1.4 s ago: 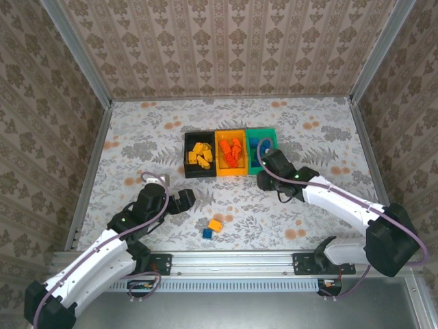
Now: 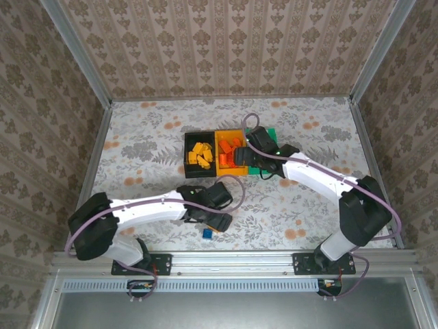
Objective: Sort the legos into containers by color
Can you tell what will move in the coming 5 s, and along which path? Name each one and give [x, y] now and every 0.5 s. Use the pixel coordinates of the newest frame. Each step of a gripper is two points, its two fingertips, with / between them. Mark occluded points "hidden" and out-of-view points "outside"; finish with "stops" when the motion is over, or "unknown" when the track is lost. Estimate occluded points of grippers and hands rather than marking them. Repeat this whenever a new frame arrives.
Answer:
yellow lego brick: [215, 225] hidden hidden hidden [194, 165] stops
robot's left gripper: [206, 212]/[224, 222] [212, 222]/[221, 229] [205, 187]/[215, 191] [194, 153]/[204, 153] [189, 147]/[210, 147] [163, 162]/[187, 160] [144, 174]/[169, 168] [143, 176]/[167, 169] [146, 179]/[169, 171] [146, 181]/[169, 173] [148, 183]/[170, 174]
robot's right gripper: [239, 156]/[261, 156] [250, 146]/[272, 150] [254, 153]/[275, 157] [253, 161]/[274, 163] [241, 174]/[263, 173] [212, 215]/[229, 200] [201, 238]/[213, 219] [206, 238]/[214, 224] [206, 234]/[211, 227] [219, 209]/[225, 203] [253, 156]/[261, 156]

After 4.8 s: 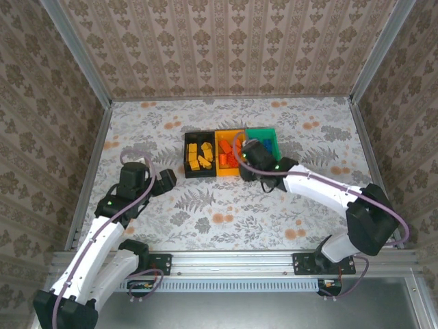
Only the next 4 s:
robot's left gripper: [147, 184]/[170, 175] [148, 183]/[170, 175] [145, 173]/[168, 165] [126, 152]/[152, 149] [129, 159]/[153, 158] stops
robot's right gripper: [243, 169]/[251, 167] [247, 149]/[261, 150] [250, 141]/[273, 144] [268, 145]/[293, 151] [280, 145]/[304, 152] [311, 144]/[337, 152] [298, 153]/[322, 156] [297, 150]/[321, 152] [297, 150]/[321, 152]

